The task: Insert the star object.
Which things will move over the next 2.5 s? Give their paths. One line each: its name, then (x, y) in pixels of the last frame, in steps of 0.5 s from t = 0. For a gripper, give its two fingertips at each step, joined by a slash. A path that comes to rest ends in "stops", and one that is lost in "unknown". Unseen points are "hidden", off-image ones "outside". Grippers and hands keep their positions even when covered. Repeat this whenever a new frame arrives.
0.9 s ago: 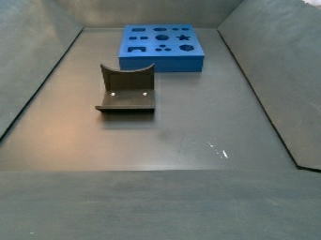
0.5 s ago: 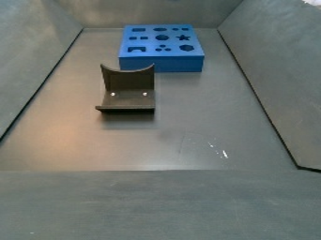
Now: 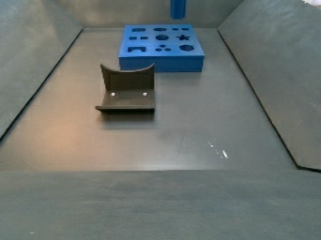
blue star peg: (178, 1) (180, 11) (185, 20) (185, 21) (184, 25) (184, 29)
robot gripper: outside (172, 6)/(189, 4) (177, 15)/(194, 13) (178, 17)/(195, 15) (177, 21)/(193, 19) (177, 26)/(192, 23)

